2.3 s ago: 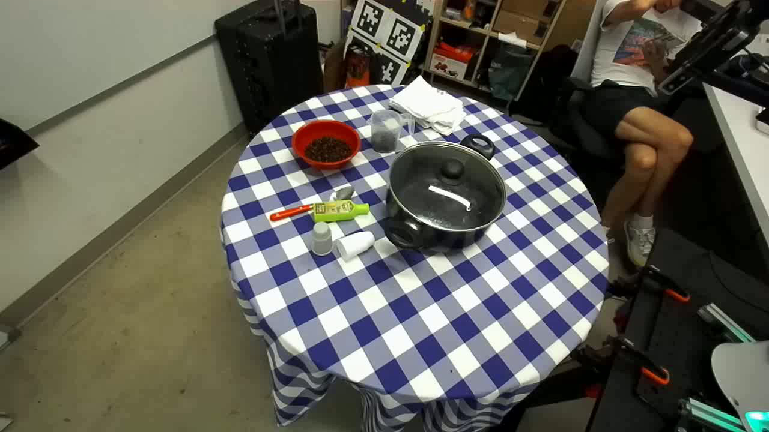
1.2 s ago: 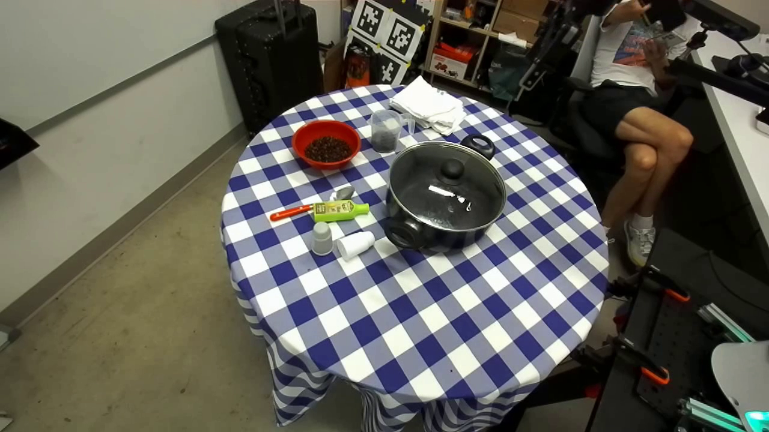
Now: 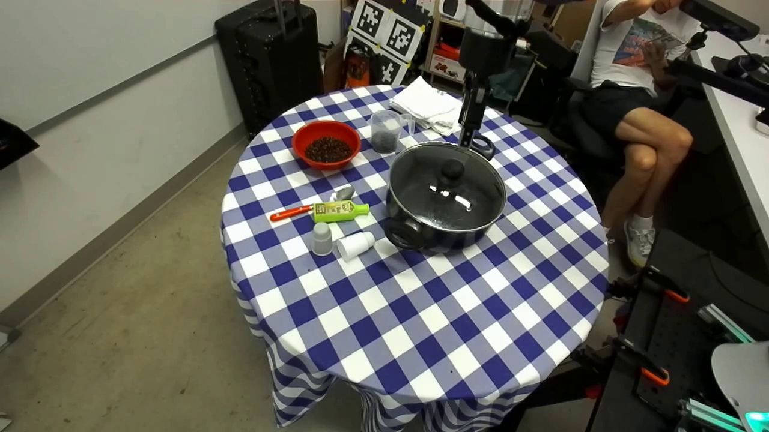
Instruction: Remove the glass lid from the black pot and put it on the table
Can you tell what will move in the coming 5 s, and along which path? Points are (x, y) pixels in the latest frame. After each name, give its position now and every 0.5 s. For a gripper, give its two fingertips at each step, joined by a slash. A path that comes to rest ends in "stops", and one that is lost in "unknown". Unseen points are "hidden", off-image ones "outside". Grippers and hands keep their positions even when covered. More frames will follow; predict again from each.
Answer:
gripper: (464, 123)/(464, 146) (473, 128)/(468, 157) (470, 131)/(463, 160) (462, 135)/(455, 165) (460, 147)/(453, 177) (459, 153)/(454, 184) (456, 150)/(450, 180) (453, 150)/(448, 181) (451, 153)/(446, 184) (447, 161)/(444, 180) (447, 160)/(444, 177)

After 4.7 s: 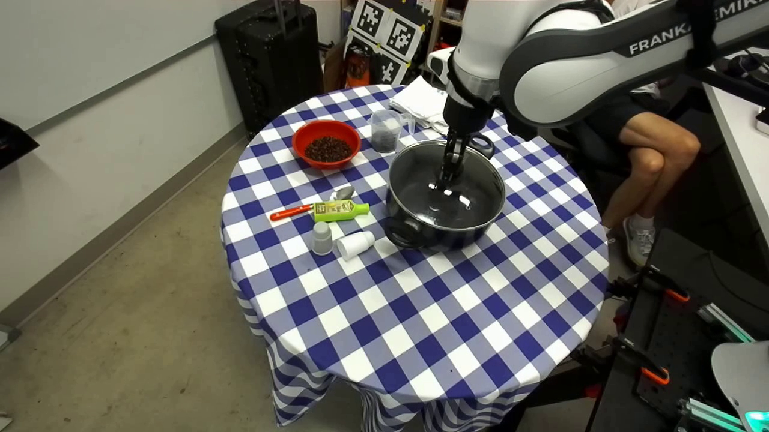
glass lid with black knob: (447, 182) (447, 182) (482, 164) (519, 145) (554, 132) (574, 162) (563, 175) (552, 186) (545, 194) (539, 199) (539, 199)
gripper: (447, 160)/(444, 177) (447, 160)/(444, 177) (456, 112)/(454, 128) (525, 62)/(521, 74) (559, 112)/(554, 122) (579, 141)/(573, 151) (571, 155)/(563, 164) (556, 168)/(547, 177) (547, 176)/(537, 184) (541, 182)/(532, 190) (542, 175)/(529, 188)

